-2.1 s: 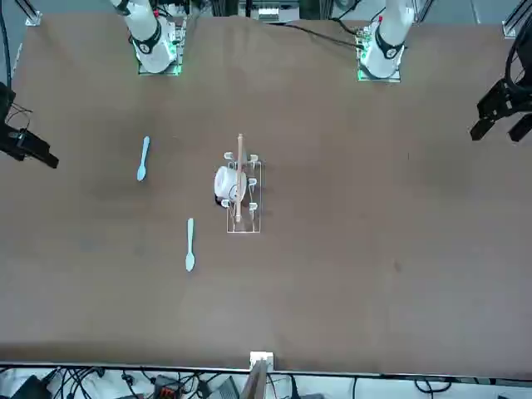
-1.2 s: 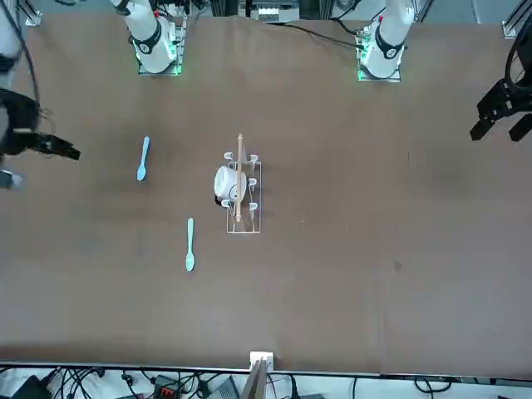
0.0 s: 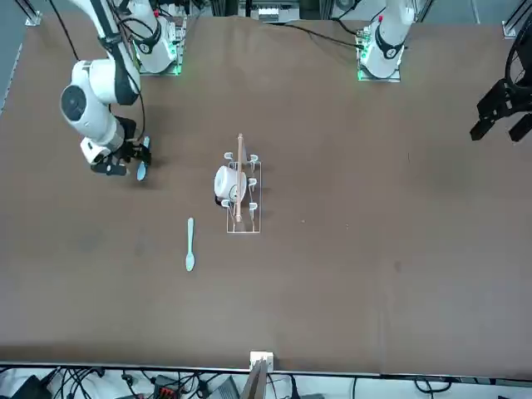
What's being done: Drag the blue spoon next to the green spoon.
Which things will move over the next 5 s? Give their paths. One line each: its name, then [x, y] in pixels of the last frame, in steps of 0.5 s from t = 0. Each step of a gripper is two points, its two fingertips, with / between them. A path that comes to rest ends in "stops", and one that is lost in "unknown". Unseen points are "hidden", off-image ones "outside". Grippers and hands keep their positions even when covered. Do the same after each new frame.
blue spoon: [143, 160] [143, 160] [143, 160] [143, 160] [143, 160] [143, 160] [143, 160] [143, 163] [139, 168] [130, 178] [130, 205]
left gripper: [150, 160]/[136, 157] [156, 155]/[141, 155] [152, 156]/[138, 155] [151, 158]/[138, 156] [152, 158]/[139, 157] [153, 159]/[140, 158] [150, 161]/[140, 160] [148, 165]/[141, 164] [143, 171]/[137, 170] [134, 180]/[127, 180] [136, 207]/[129, 207]

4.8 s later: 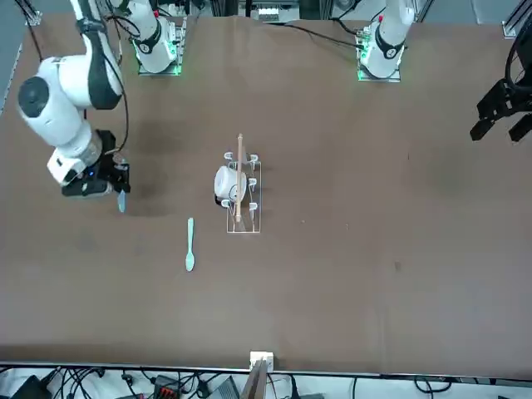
blue spoon: [122, 187] [139, 223] [159, 236] [163, 243] [166, 249] [170, 252] stops
left gripper: [128, 190]/[121, 189] [145, 225]/[137, 224] [165, 239]/[158, 239] [168, 245]/[161, 245] [171, 250]/[164, 249] [175, 254]/[168, 253] [178, 252]/[171, 251] [180, 253]/[169, 251] [175, 251]/[158, 249] [127, 235]/[100, 234] [73, 196]/[39, 194]

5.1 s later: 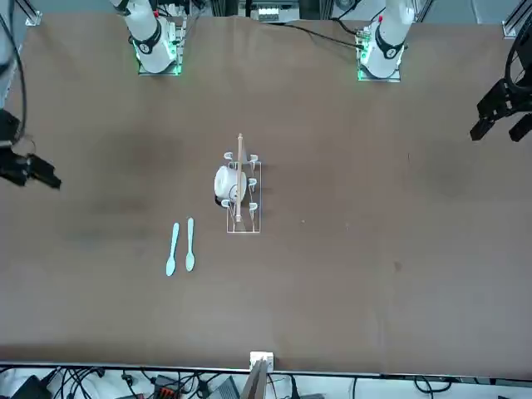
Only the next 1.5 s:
left gripper: [60, 186]/[23, 184] [61, 175]/[26, 171] [62, 164]/[29, 158] [63, 155]/[31, 148]

